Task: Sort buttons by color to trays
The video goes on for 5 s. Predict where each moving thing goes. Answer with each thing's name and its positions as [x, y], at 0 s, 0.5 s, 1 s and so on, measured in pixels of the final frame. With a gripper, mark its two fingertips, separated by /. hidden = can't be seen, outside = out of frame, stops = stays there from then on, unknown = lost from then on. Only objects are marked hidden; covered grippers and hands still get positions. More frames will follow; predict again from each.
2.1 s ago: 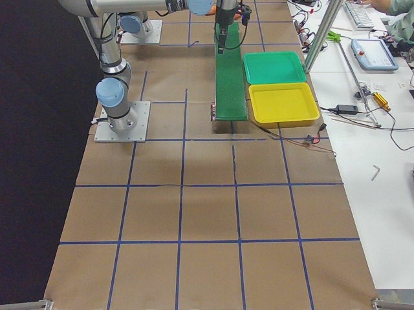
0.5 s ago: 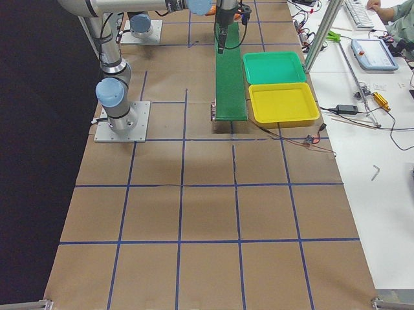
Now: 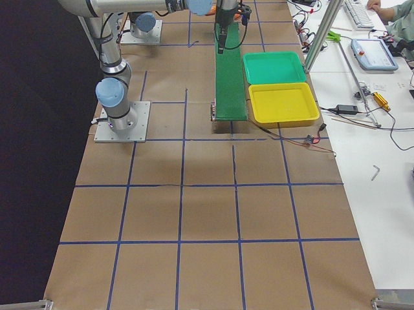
robot's left gripper: outside outside [211, 1]/[210, 7] [211, 9]/[210, 15] [211, 11]/[210, 16] [211, 10]/[211, 13] [217, 6]/[215, 9] [223, 13]/[218, 15] [224, 23]/[217, 24] [226, 29]/[219, 30] [228, 31]/[218, 32]

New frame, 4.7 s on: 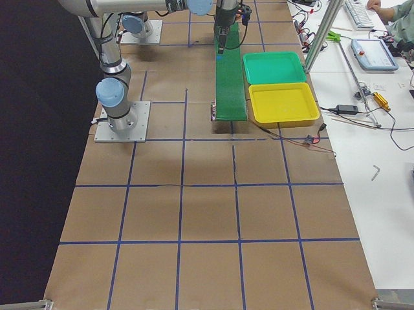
orange cylinder: hidden hidden hidden [226, 42] [226, 46] [226, 51] [226, 56] [226, 61] [226, 67] [227, 72] [227, 78]
robot's left gripper: [227, 31]/[219, 32] [230, 29]/[217, 30] [230, 18]/[217, 21] [227, 6]/[215, 8] [224, 5]/[212, 5] [224, 11]/[212, 10] [223, 18]/[211, 17] [222, 19]/[213, 18] [221, 19]/[216, 18] [221, 12]/[215, 12] [226, 16]/[221, 16]

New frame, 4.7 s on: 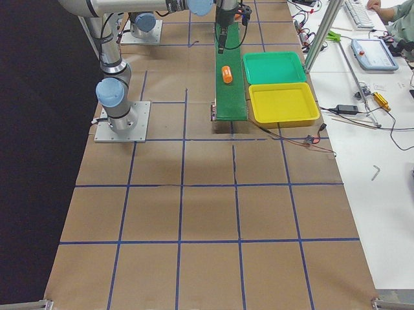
orange cylinder: [227, 74] [227, 81] [227, 87] [227, 93] [228, 100] [228, 114] [229, 128] [231, 136] [233, 142] [234, 145] [234, 145]
green push button: hidden hidden hidden hidden [226, 40] [226, 44] [226, 49] [227, 54] [227, 60] [228, 66] [228, 71]
robot's left gripper: [222, 12]/[216, 12] [227, 20]/[221, 20] [226, 27]/[221, 27] [231, 26]/[220, 26] [234, 14]/[221, 13] [232, 7]/[219, 5] [231, 5]/[220, 3] [233, 6]/[222, 3] [231, 8]/[221, 6] [229, 10]/[220, 8] [227, 11]/[221, 10]
robot's right gripper: [222, 41]/[220, 53] [222, 41]/[220, 53] [222, 40]/[221, 52] [221, 40]/[220, 52] [220, 42]/[220, 54] [219, 45]/[225, 57] [219, 49]/[234, 57] [216, 54]/[235, 58] [220, 61]/[238, 63] [221, 70]/[239, 72] [220, 73]/[237, 74]

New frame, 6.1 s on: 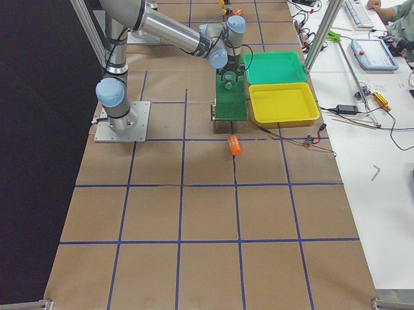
green push button: [228, 82] [232, 85] [236, 88] [257, 78] [267, 73] stops
yellow push button: [224, 2] hidden hidden hidden hidden hidden hidden hidden [226, 52] [226, 57] [227, 63]
robot's left gripper: [225, 6]/[219, 6] [230, 13]/[224, 13] [230, 23]/[224, 24] [227, 30]/[221, 31] [229, 24]/[219, 26] [232, 11]/[220, 12] [230, 4]/[218, 3] outside outside outside/[222, 1] [228, 2]/[223, 6]
robot's right gripper: [222, 80]/[236, 81] [227, 88]/[236, 88] [232, 90]/[240, 90] [253, 79]/[261, 78] [267, 69]/[274, 67] [264, 70]/[271, 69] [261, 64]/[275, 62] [249, 58]/[266, 57] [230, 58]/[248, 58] [227, 60]/[244, 60] [228, 65]/[244, 65]

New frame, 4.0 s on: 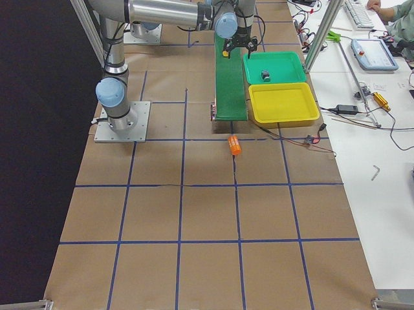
yellow push button: [226, 52] [226, 57] [227, 63] [228, 69] [228, 74] [231, 80] [241, 81] [251, 81] [260, 86] [266, 96] [268, 99]
robot's left gripper: outside outside/[222, 1] [228, 2]/[223, 6] [227, 3]/[225, 5] outside [232, 5]/[228, 6] [233, 19]/[228, 19] [228, 29]/[223, 28] [231, 26]/[220, 25] [233, 14]/[221, 13] [237, 10]/[224, 8]
robot's right gripper: [230, 58]/[248, 58] [227, 60]/[244, 60] [228, 65]/[244, 65] [224, 66]/[240, 66] [221, 73]/[236, 74] [225, 80]/[236, 81] [229, 83]/[234, 83] [238, 84]/[244, 83] [262, 87]/[268, 87] [267, 98]/[273, 98] [265, 94]/[279, 93]

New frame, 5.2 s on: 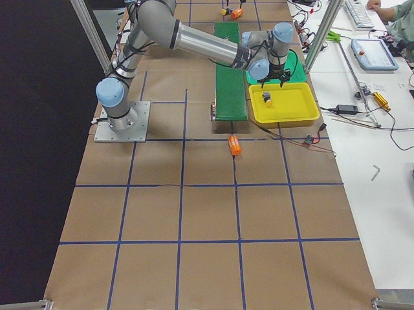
orange cylinder: [237, 14] hidden hidden hidden hidden [235, 5] [228, 14] hidden hidden hidden hidden
green push button: hidden hidden hidden [227, 59] [227, 65] [228, 71] [229, 76] [244, 73] [258, 69] [269, 68] [274, 70]
robot's left gripper: [238, 10]/[227, 8] [243, 15]/[232, 13] [241, 17]/[231, 14] [239, 17]/[230, 15] [238, 17]/[231, 16] [237, 14]/[230, 13] [230, 22]/[222, 21] [226, 30]/[219, 30] [232, 24]/[219, 23] [234, 15]/[221, 14] [237, 9]/[225, 7]
robot's right gripper: [262, 87]/[279, 86] [241, 69]/[259, 70] [228, 64]/[246, 65] [224, 56]/[240, 57] [222, 59]/[237, 59] [221, 70]/[236, 69] [225, 80]/[237, 81] [229, 81]/[235, 81] [247, 72]/[253, 72] [272, 69]/[279, 69] [279, 71]/[284, 71]

